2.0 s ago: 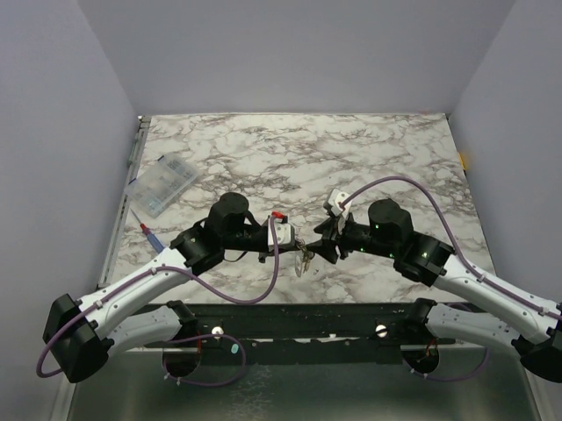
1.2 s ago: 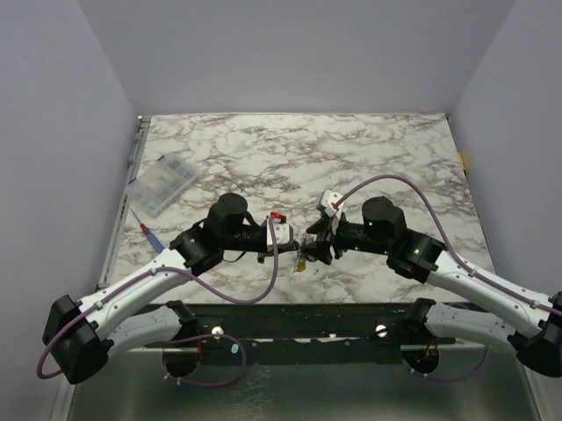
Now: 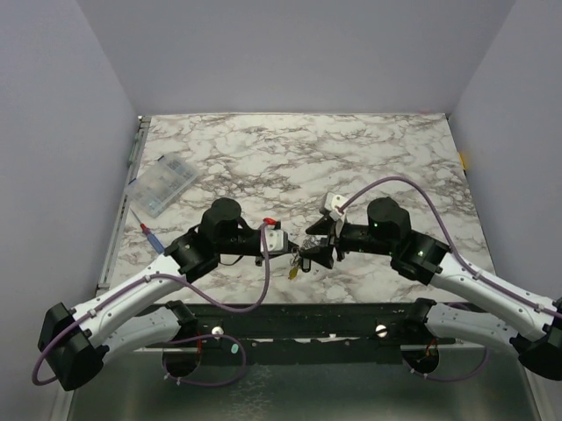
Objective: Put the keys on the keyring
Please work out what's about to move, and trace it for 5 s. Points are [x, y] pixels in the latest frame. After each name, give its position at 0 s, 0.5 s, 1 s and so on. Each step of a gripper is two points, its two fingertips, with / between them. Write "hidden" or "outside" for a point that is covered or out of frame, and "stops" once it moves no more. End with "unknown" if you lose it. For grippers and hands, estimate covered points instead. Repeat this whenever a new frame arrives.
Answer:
robot's left gripper: [300, 249]/[300, 249] [301, 247]/[301, 247] [300, 248]/[300, 248] [301, 249]/[301, 249] [301, 249]/[301, 249] [301, 247]/[301, 247] [301, 247]/[301, 247] [301, 247]/[301, 247] [296, 240]/[297, 250] [289, 234]/[290, 247] [290, 226]/[291, 237]
robot's right gripper: [299, 254]/[305, 232] [306, 245]/[312, 228] [299, 244]/[303, 231] [301, 246]/[306, 229] [300, 249]/[304, 233] [303, 253]/[307, 233] [303, 251]/[306, 236] [300, 243]/[300, 242] stops

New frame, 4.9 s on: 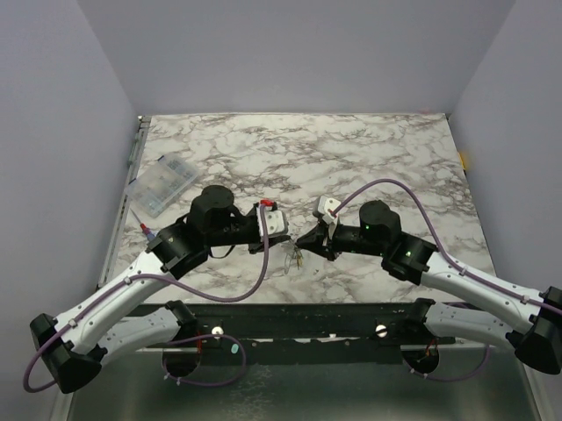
keyring with tagged keys: [292, 255] [294, 253] [295, 253] [296, 253] [297, 253] [295, 259] [291, 269] [288, 275] stops
robot's left gripper: [289, 226]/[291, 237] [299, 231]/[300, 241] [296, 232]/[297, 246] [299, 238]/[299, 247] [299, 224]/[299, 238] [296, 232]/[297, 244] [288, 247]/[290, 257] [289, 253]/[290, 263] [288, 253]/[289, 266] [289, 257]/[290, 267] [286, 262]/[287, 271]
robot's right gripper: [296, 242]/[296, 242] [296, 243]/[296, 243] [297, 243]/[297, 242] [298, 243]/[298, 243] [298, 245]/[298, 244] [295, 255]/[295, 255] [290, 263]/[290, 263] stops

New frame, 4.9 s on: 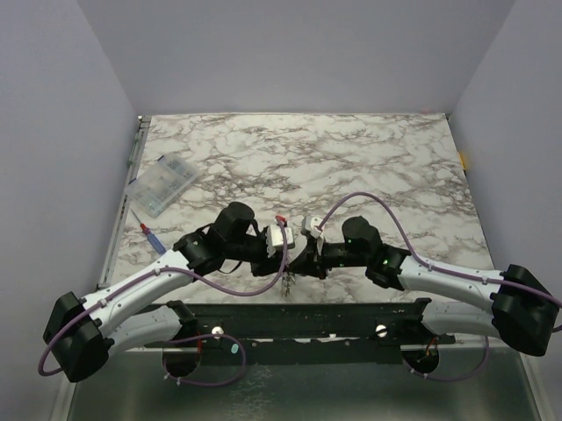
keyring with tagged keys: [286, 277] [286, 276] [286, 275] [287, 275] [285, 273] [283, 272] [283, 271] [282, 271] [284, 266] [287, 259] [289, 259]
robot's left gripper: [287, 260]/[288, 269] [286, 267]/[286, 275] [284, 260]/[285, 267] [286, 266]/[287, 268] [287, 267]/[287, 267] [288, 263]/[288, 263] [289, 262]/[289, 262] [288, 260]/[288, 260] [285, 248]/[285, 248] [286, 241]/[286, 241] [288, 246]/[288, 246]
robot's right gripper: [289, 266]/[289, 266] [289, 266]/[289, 266] [286, 268]/[286, 267] [286, 268]/[286, 268] [289, 272]/[292, 257] [292, 266]/[294, 261] [291, 265]/[292, 259] [290, 262]/[290, 261] [280, 261]/[281, 259] [289, 263]/[292, 253] [313, 245]/[319, 236]

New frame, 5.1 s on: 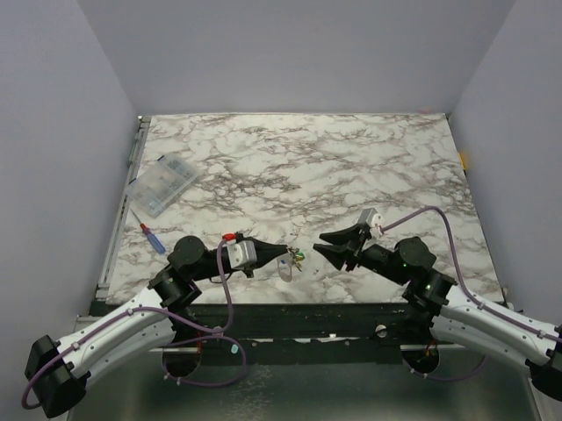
keyring with tagged keys: [290, 261] [288, 268] [287, 271] [289, 269] [286, 267] [283, 264] [286, 263] [295, 250] [287, 247] [285, 266] [287, 272]
robot's left gripper: [289, 249]/[289, 249] [290, 257]/[290, 257] [291, 258]/[291, 258] [292, 258]/[292, 258] [292, 256]/[292, 256] [292, 252]/[292, 252] [289, 245]/[292, 257] [280, 243]/[285, 259] [271, 225]/[278, 237] [283, 246]/[288, 256] [285, 252]/[288, 262]
robot's right gripper: [313, 245]/[318, 235] [296, 261]/[298, 250] [295, 263]/[296, 253] [294, 258]/[294, 253] [291, 258]/[292, 253] [289, 253]/[289, 251] [289, 254]/[289, 254] [296, 240]/[296, 240] [289, 244]/[289, 244] [285, 262]/[285, 262] [287, 265]/[287, 264]

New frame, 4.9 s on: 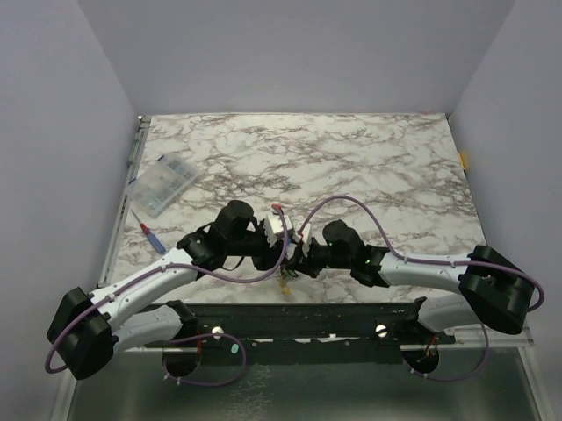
keyring with tagged keys: [287, 271] [288, 275] [289, 275] [289, 273] [289, 272] [289, 270] [288, 265] [287, 261] [285, 261] [283, 258] [277, 247]
robot's left gripper: [285, 251]/[288, 260] [290, 253]/[293, 263] [287, 252]/[291, 266] [280, 248]/[285, 262] [286, 253]/[288, 261] [289, 257]/[290, 260] [291, 258]/[291, 258] [290, 257]/[290, 257] [289, 257]/[289, 257] [290, 253]/[290, 253] [284, 233]/[284, 233]
robot's right gripper: [286, 264]/[286, 264] [288, 266]/[289, 266] [289, 264]/[290, 264] [289, 263]/[289, 263] [288, 262]/[288, 262] [288, 262]/[288, 262] [288, 264]/[293, 254] [292, 265]/[299, 253] [290, 260]/[294, 253] [286, 259]/[289, 254] [282, 243]/[285, 235]

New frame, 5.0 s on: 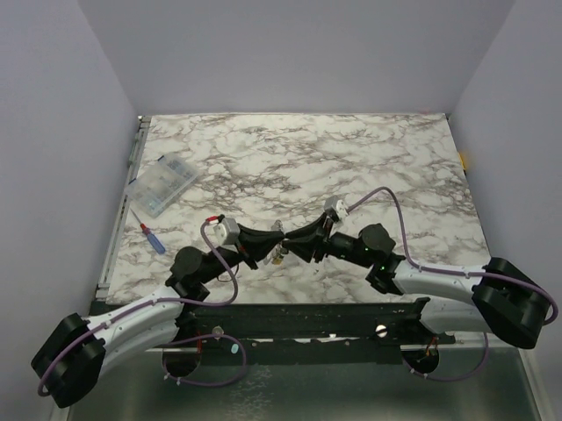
robot's left gripper: [284, 233]/[284, 233] [275, 222]/[275, 222] [273, 223]/[273, 223] [275, 224]/[275, 224] [277, 225]/[277, 225] [276, 224]/[276, 224] [277, 222]/[277, 222] [280, 228]/[280, 228] [286, 231]/[286, 231] stops
robot's right gripper: [282, 243]/[285, 235] [286, 240]/[291, 225] [285, 237]/[289, 222] [279, 241]/[281, 230] [281, 245]/[282, 233] [281, 249]/[281, 232] [282, 250]/[282, 234] [295, 245]/[297, 229] [295, 252]/[295, 240] [290, 253]/[289, 233] [288, 251]/[288, 224]

